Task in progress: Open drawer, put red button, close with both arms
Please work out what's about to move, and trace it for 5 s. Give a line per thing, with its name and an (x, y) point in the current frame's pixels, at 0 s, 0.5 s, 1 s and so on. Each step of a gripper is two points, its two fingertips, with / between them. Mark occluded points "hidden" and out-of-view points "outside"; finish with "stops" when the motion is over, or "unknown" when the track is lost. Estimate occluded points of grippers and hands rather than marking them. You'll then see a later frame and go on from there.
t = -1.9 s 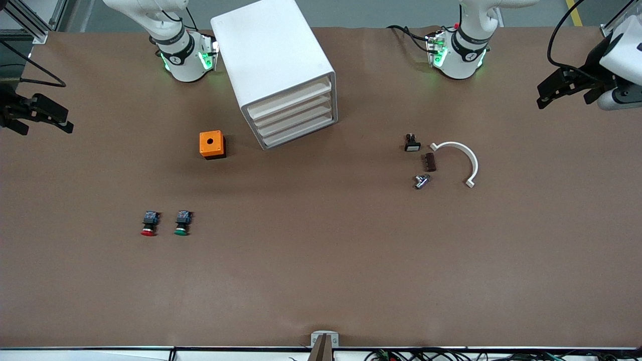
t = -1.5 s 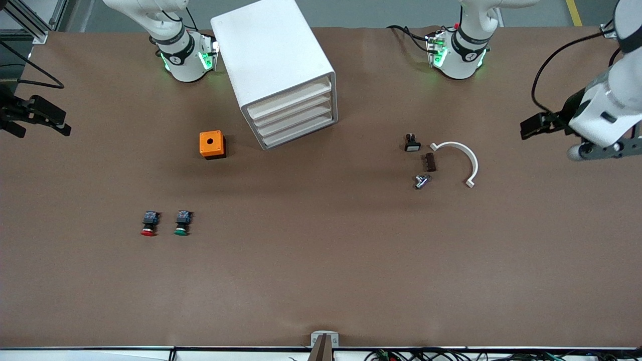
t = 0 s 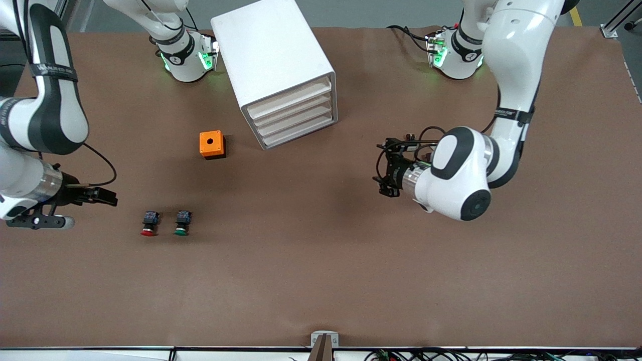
red push button: (149, 224) (149, 224) (149, 224) (149, 224) (149, 224) (152, 220) (158, 209) (164, 198) (188, 184) (238, 166) (288, 147)
white drawer: (279, 82) (279, 82) (279, 82) (279, 82) (279, 82) (282, 89) (291, 107) (300, 125) (305, 135) stops
robot's left gripper: (373, 176)/(377, 146) (339, 160)/(339, 136) (310, 132)/(307, 116) (300, 119)/(297, 105) (296, 109)/(295, 106) (303, 125)/(302, 122) (322, 153)/(321, 150) (333, 170)/(333, 161) (361, 202)/(362, 177) (398, 221)/(397, 194) (424, 223)/(430, 192)
robot's right gripper: (83, 202)/(115, 203) (117, 212)/(144, 215) (139, 221)/(165, 225) (140, 223)/(165, 226) (140, 220)/(165, 224) (139, 219)/(161, 223) (146, 221)/(157, 223) (141, 210)/(152, 213) (195, 166)/(206, 172) (266, 135)/(276, 143) (296, 132)/(303, 141)

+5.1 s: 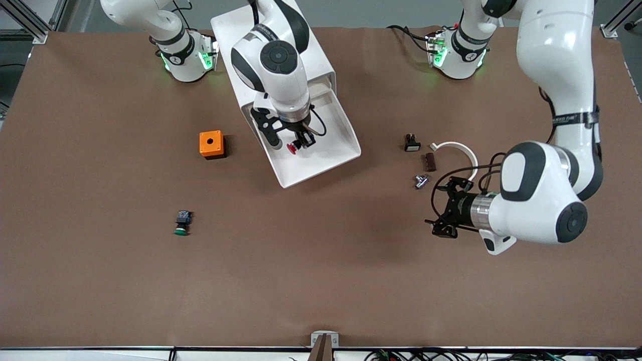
white drawer: (305, 135) (305, 135) (305, 135) (303, 132) (293, 112) (282, 88) (279, 82) stops
robot's left gripper: (428, 220)/(438, 190) (401, 209)/(426, 189) (344, 203)/(371, 191) (316, 181)/(344, 174) (299, 159)/(325, 151) (282, 134)/(307, 124) (280, 129)/(304, 118) (334, 191)/(357, 172) (433, 216)/(459, 196) (510, 178)/(548, 165) (535, 135)/(578, 124)
robot's right gripper: (299, 135)/(306, 144) (305, 138)/(312, 150) (302, 130)/(318, 152) (235, 157)/(265, 170) (119, 176)/(154, 178) (75, 174)/(111, 173) (52, 164)/(91, 164) (45, 161)/(85, 161) (49, 152)/(88, 152) (34, 130)/(75, 130) (36, 125)/(77, 125)

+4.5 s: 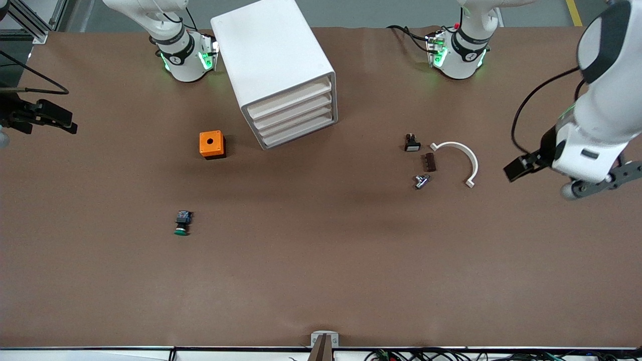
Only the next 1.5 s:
robot's left gripper: (509, 179)/(546, 166) (535, 136)/(578, 125) (538, 126)/(581, 118) (525, 123)/(566, 118)

